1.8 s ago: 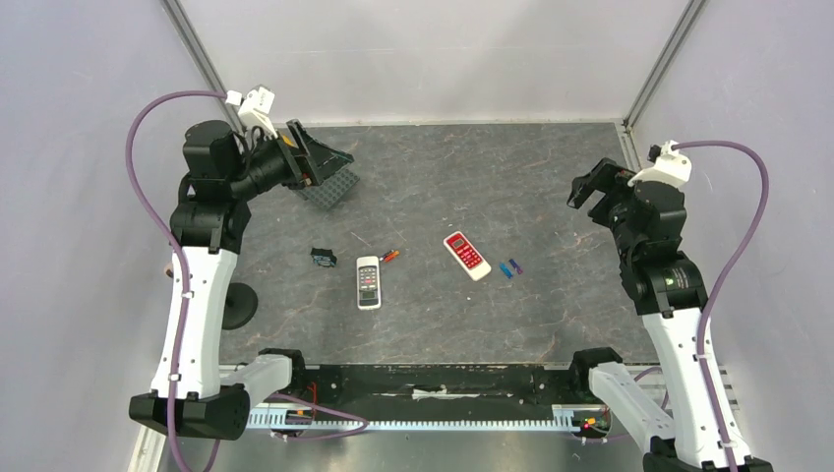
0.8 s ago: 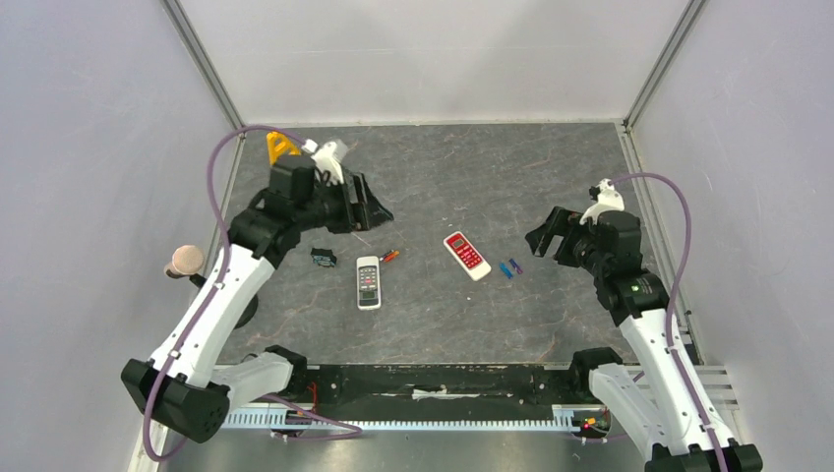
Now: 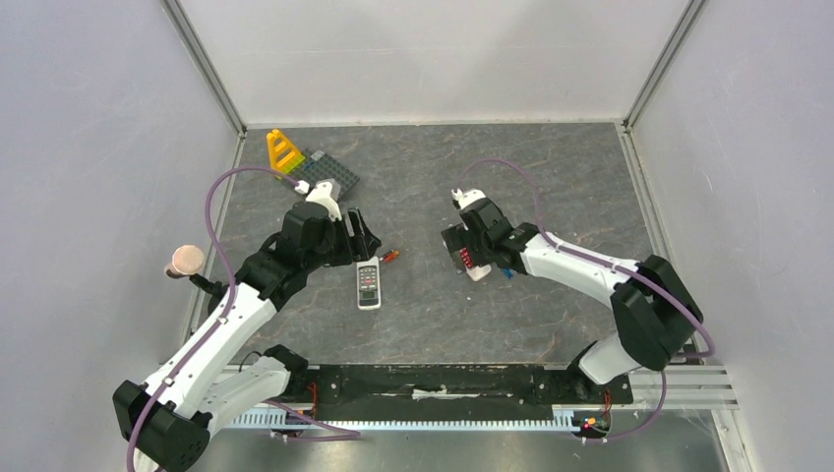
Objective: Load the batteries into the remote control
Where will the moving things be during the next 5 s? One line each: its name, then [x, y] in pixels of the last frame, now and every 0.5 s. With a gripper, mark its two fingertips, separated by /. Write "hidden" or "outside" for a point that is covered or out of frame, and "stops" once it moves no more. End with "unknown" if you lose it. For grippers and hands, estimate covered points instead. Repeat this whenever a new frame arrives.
red and white remote control: [467, 256] [467, 256] [467, 257] [443, 247] [415, 224] [408, 225] [406, 229] [401, 231] [381, 231] [379, 231] [383, 221]
robot's left gripper: [353, 245]/[378, 241] [356, 242]/[381, 240] [359, 241]/[383, 239] [368, 240]/[391, 241] [378, 217]/[396, 223] [395, 201]/[407, 209] [407, 209]/[415, 214] [407, 213]/[415, 212] [373, 221]/[387, 210] [368, 224]/[382, 211] [367, 223]/[380, 210]
robot's right gripper: [459, 261]/[492, 246] [455, 266]/[485, 249] [468, 271]/[485, 262] [446, 267]/[463, 262] [415, 240]/[421, 238] [411, 250]/[408, 246] [406, 253]/[405, 251] [401, 246]/[406, 244] [387, 251]/[413, 235] [376, 249]/[399, 239] [382, 245]/[389, 241]

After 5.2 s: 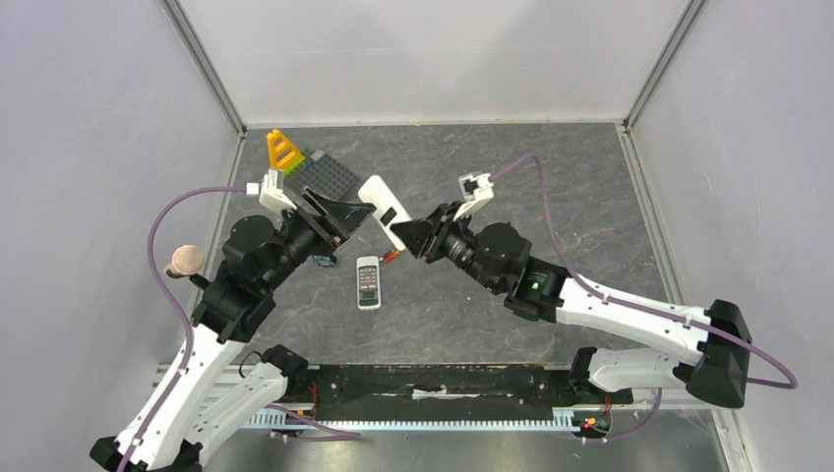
red and white remote control: [387, 213] [383, 213] [377, 220] [380, 222] [383, 227] [383, 238] [377, 226] [377, 226] [378, 228] [383, 237] [391, 255]
white battery cover: [403, 237] [401, 239] [398, 245] [401, 246] [404, 251] [405, 260] [405, 245] [407, 244] [408, 260] [410, 273] [413, 270]
robot's left gripper: [361, 216]/[374, 204] [381, 208]/[389, 204] [387, 201]/[387, 200] [386, 203]/[386, 202] [390, 210]/[390, 209] [385, 219]/[386, 217] [371, 207]/[372, 205] [374, 208]/[376, 206] [374, 216]/[378, 215] [380, 219]/[384, 218] [405, 245]/[408, 248]
robot's right gripper: [393, 225]/[398, 223] [390, 230]/[393, 229] [389, 232]/[390, 232] [393, 238]/[394, 240] [400, 247]/[399, 248] [397, 253]/[397, 254] [402, 246]/[402, 248] [403, 251]/[403, 252] [433, 255]/[434, 256] [442, 280]/[452, 282] [475, 263]/[503, 262]

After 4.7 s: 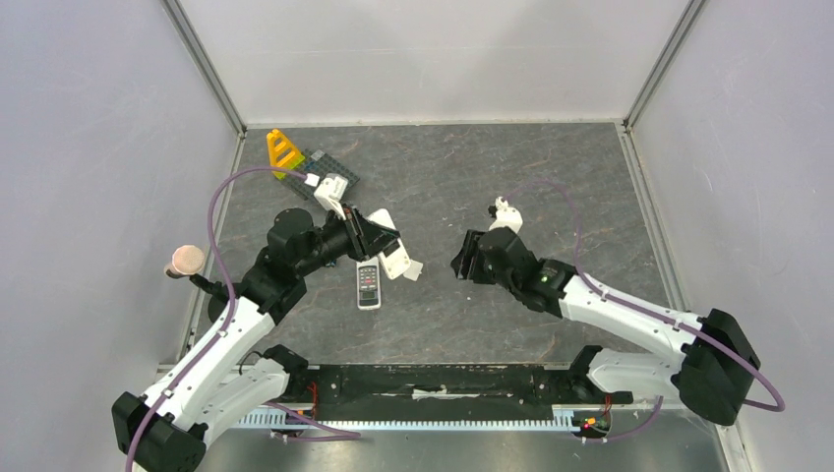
red and white remote control: [388, 244] [394, 264] [396, 271] [396, 271] [394, 269] [390, 256] [392, 250] [389, 234] [387, 225] [386, 229] [390, 241]
blue battery: hidden hidden hidden hidden [495, 267] [464, 262] [459, 285] [442, 290] [424, 277] [418, 256] [410, 272]
robot's left gripper: [394, 231]/[398, 231] [409, 257]/[410, 260] [409, 263]/[410, 267] [409, 262]/[410, 267] [408, 261]/[408, 265] [402, 244]/[404, 249] [404, 239]/[406, 243] [393, 211]/[396, 213] [395, 210]/[397, 211] [388, 214]/[391, 214] [392, 226]/[395, 226]
robot's right gripper: [454, 262]/[475, 264] [487, 273]/[514, 269] [498, 275]/[516, 271] [502, 274]/[512, 271] [501, 274]/[501, 274] [459, 269]/[460, 269] [463, 282]/[462, 281] [444, 285]/[444, 284] [422, 284]/[422, 283] [419, 259]/[419, 259] [408, 281]/[408, 281]

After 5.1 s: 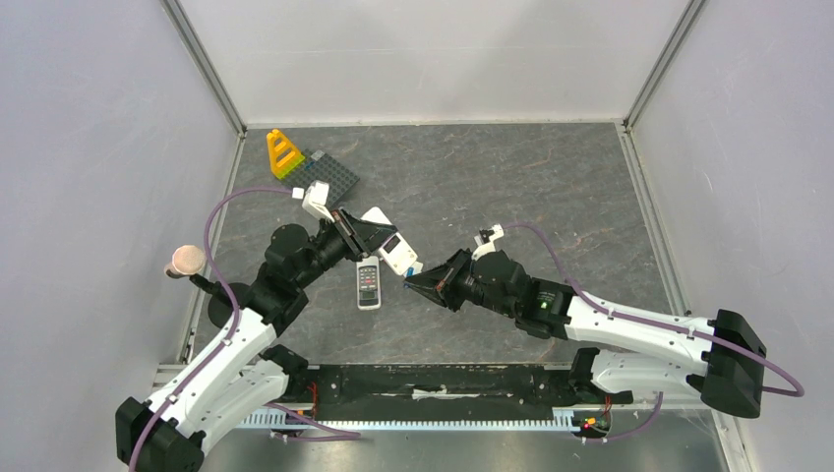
robot's right gripper: [408, 281]/[408, 281] [405, 279]/[405, 279] [401, 276]/[402, 276] [399, 274]/[399, 274] [401, 271]/[401, 272] [404, 268]/[405, 269] [404, 265]/[405, 269] [406, 261]/[408, 270] [408, 266]/[408, 269] stops

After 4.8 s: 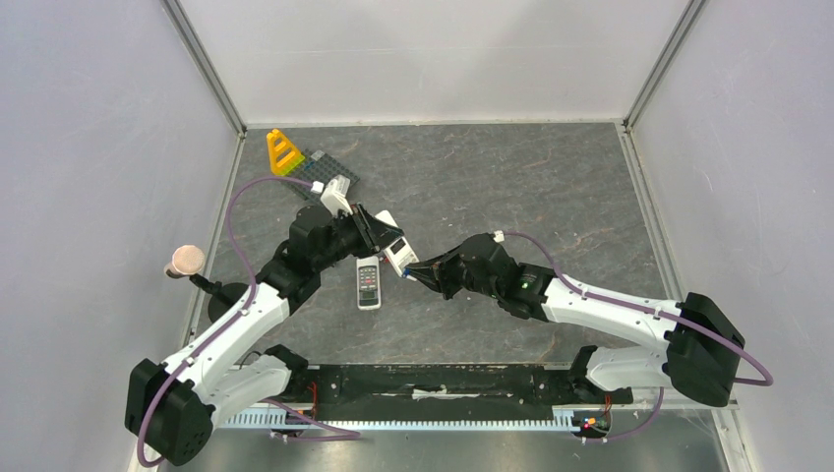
red and white remote control: [397, 244] [397, 246] [397, 247] [396, 249] [399, 249] [401, 249] [405, 251] [408, 252] stops
robot's left gripper: [397, 231]/[400, 230] [399, 230]/[403, 230] [400, 232]/[403, 232] [401, 238]/[404, 238] [403, 239]/[406, 238] [404, 239]/[408, 238] [407, 241]/[411, 240] [415, 242]/[418, 242] stops
robot's right gripper: [410, 268]/[410, 270] [408, 268]/[409, 270] [408, 268]/[409, 270] [409, 268]/[411, 274] [409, 264]/[412, 277] [413, 274]/[413, 276] [407, 280]/[407, 280] [405, 283]/[405, 284] [409, 286]/[409, 288] [412, 284]/[412, 287] [412, 279]/[414, 290]

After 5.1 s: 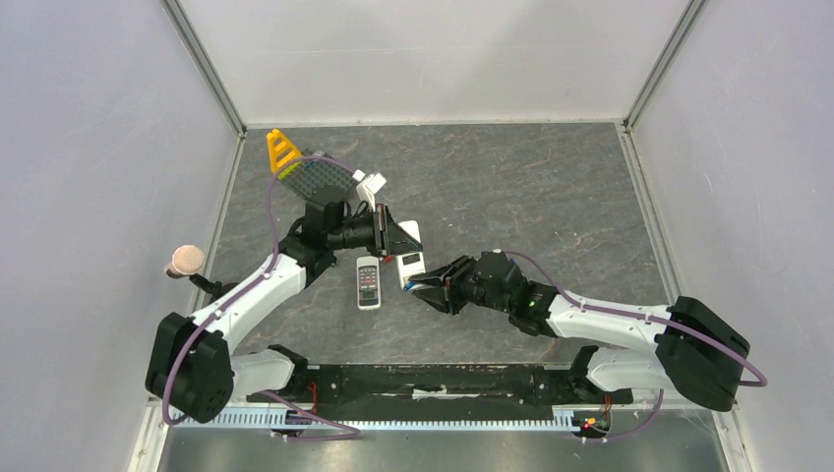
robot's right gripper: [412, 278]/[414, 290] [414, 277]/[417, 293] [423, 262]/[428, 292] [404, 259]/[424, 248] [399, 304]/[412, 275] [402, 299]/[412, 279] [405, 290]/[410, 281] [402, 293]/[407, 284] [399, 298]/[409, 279] [392, 292]/[415, 266] [414, 280]/[434, 275]

